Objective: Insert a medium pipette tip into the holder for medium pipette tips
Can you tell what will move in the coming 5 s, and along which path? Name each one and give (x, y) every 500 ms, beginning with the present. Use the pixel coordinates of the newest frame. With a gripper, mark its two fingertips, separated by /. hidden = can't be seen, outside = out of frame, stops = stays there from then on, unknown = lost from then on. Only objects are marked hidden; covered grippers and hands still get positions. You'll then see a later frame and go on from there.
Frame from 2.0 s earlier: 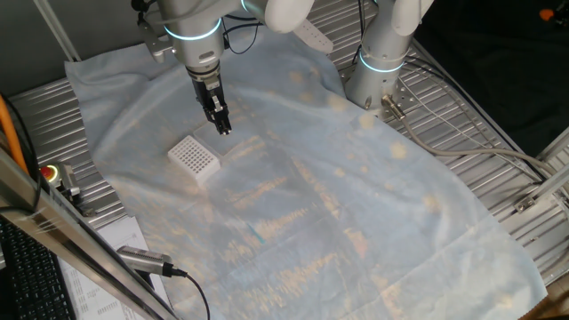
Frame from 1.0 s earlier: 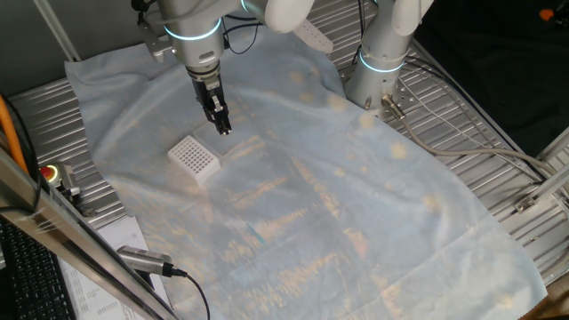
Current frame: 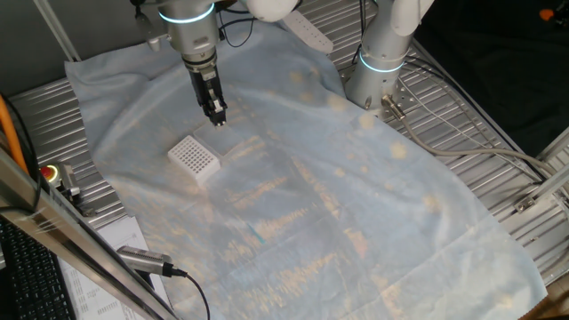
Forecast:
gripper: (220, 129)/(213, 118) (217, 124)/(216, 124) (217, 124)/(217, 124) (217, 123)/(217, 123) (216, 123)/(216, 123) (217, 122)/(217, 122) (217, 122)/(217, 122) (217, 125)/(217, 125) (220, 136)/(220, 136) (221, 153)/(221, 153) (227, 170)/(227, 170)

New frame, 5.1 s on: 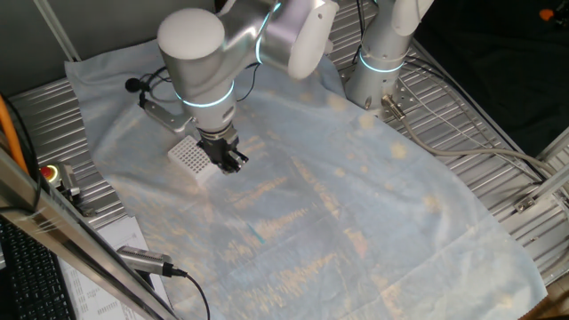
gripper: (227, 171)/(227, 171) (229, 172)/(229, 172) (229, 171)/(229, 171) (231, 177)/(231, 177) (245, 200)/(245, 200) (252, 208)/(252, 208) (257, 212)/(252, 215) stops

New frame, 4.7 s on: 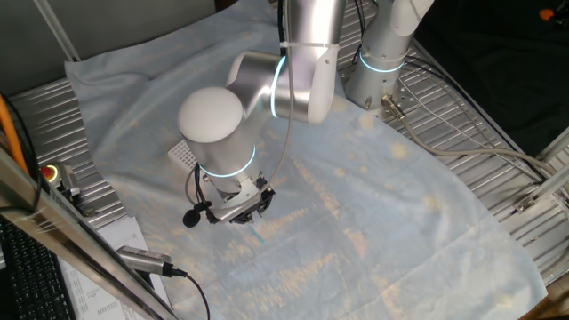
gripper: (258, 215)/(253, 218) (261, 204)/(254, 208) (265, 198)/(259, 203) (268, 206)/(261, 210) (267, 214)/(261, 218) (264, 225)/(257, 230) (265, 230)/(258, 234) (266, 230)/(259, 234) (266, 231)/(260, 235) stops

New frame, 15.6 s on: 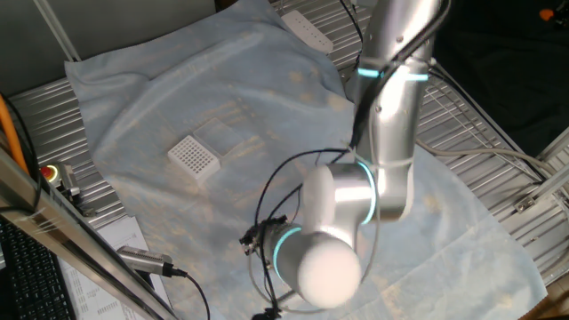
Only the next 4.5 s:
blue pipette tip: (245, 229) hidden hidden hidden hidden hidden (225, 179) (223, 178) (222, 170) (213, 161)
gripper: (256, 227)/(254, 228) (243, 215)/(241, 216) (236, 205)/(234, 206) (237, 205)/(235, 206) (237, 207)/(234, 209) (233, 193)/(231, 194) (225, 178)/(223, 179) (224, 177)/(222, 178) (223, 172)/(220, 173) (212, 159)/(210, 160)

